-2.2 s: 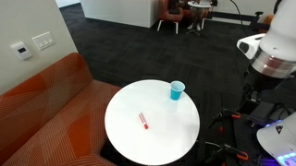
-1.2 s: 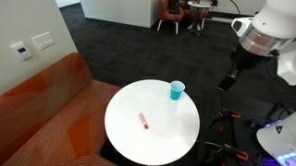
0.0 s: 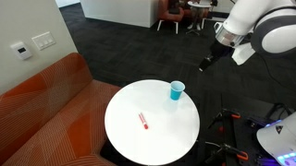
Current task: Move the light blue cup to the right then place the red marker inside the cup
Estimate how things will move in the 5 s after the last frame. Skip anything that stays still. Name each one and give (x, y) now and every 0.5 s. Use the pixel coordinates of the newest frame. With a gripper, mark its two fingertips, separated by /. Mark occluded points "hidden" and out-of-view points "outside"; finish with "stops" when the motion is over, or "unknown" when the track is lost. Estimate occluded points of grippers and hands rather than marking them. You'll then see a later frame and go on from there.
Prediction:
light blue cup: (177, 90) (177, 90) (177, 90) (177, 90) (177, 90) (177, 90) (177, 90) (176, 90) (174, 90) (168, 86) (162, 83)
gripper: (209, 65)/(200, 72) (200, 65)/(190, 72) (193, 69)/(183, 75) (192, 71)/(182, 76) (186, 77)/(174, 79) (185, 80)/(173, 82) (178, 85)/(167, 86) (175, 88)/(165, 90) (170, 90)/(166, 91) (166, 88)/(165, 88) (157, 82)/(157, 82)

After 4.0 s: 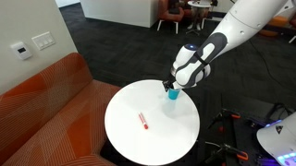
light blue cup: (174, 90) (168, 86) (162, 83) (155, 83) (148, 83) (148, 85) (148, 88) stops
gripper: (170, 90)/(166, 91) (166, 88)/(165, 88) (157, 82)/(157, 82) (149, 80)/(148, 80) (144, 85)/(144, 85) (145, 89)/(144, 89) (144, 90)/(144, 91) (145, 88)/(141, 92) (147, 84)/(139, 92) (152, 82)/(144, 90) (157, 83)/(146, 90)

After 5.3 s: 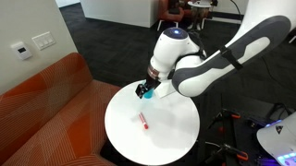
red marker: (143, 121) hidden hidden hidden hidden (143, 121) (143, 121) (143, 121) (142, 121) (140, 122) (138, 122)
gripper: (154, 90)/(140, 96) (153, 111)/(136, 114) (152, 122)/(135, 126) (149, 124)/(133, 128) (146, 120)/(131, 125) (144, 118)/(130, 122) (144, 118)/(130, 122) (145, 119)/(132, 122) (143, 120)/(136, 121) (141, 120)/(138, 120) (136, 122)/(133, 123)

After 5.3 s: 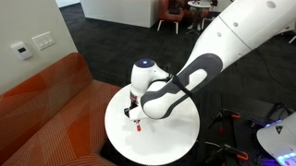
red marker: (136, 123) (148, 115) (166, 94) (168, 85) (168, 82) hidden (160, 69) hidden hidden hidden hidden
gripper: (138, 120)/(134, 120) (147, 113)/(144, 114) (165, 92)/(162, 93) (168, 81)/(165, 81) (168, 80)/(165, 81) (168, 73)/(165, 73) (166, 67)/(163, 66) (159, 68)/(157, 67) (156, 69)/(153, 68) (153, 73)/(151, 72) (150, 76)/(148, 75)

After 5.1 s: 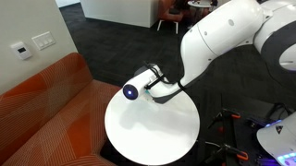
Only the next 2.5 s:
gripper: (150, 77)/(147, 76) (150, 81)/(147, 81) (153, 83)/(144, 81) (154, 82)/(142, 78) (155, 78)/(143, 73) (156, 66)/(144, 59)

